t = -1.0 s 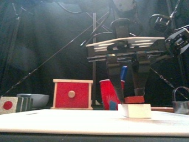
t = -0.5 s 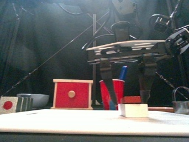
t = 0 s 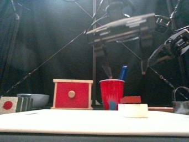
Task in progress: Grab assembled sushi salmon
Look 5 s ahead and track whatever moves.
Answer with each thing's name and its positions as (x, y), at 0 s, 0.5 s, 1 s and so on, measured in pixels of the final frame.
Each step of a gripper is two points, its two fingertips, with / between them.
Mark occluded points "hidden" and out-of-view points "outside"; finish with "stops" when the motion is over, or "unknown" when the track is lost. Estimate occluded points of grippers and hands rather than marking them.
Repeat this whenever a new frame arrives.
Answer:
left gripper: (111, 78)/(144, 74) (111, 60)/(133, 51) (107, 45)/(118, 32) (89, 45)/(88, 30) (74, 45)/(67, 33) (74, 45)/(66, 33) (74, 44)/(67, 33) (74, 43)/(67, 31) (74, 43)/(67, 32) (73, 45)/(67, 34) (72, 49)/(66, 39)
right gripper: (147, 63)/(149, 65) (144, 56)/(146, 58) (140, 49)/(142, 50) (135, 40)/(137, 42) (132, 38)/(134, 40) (132, 40)/(134, 42) (132, 40)/(133, 42) (130, 39)/(131, 42) (130, 34)/(129, 47) (134, 30)/(140, 53) (133, 53)/(151, 70)

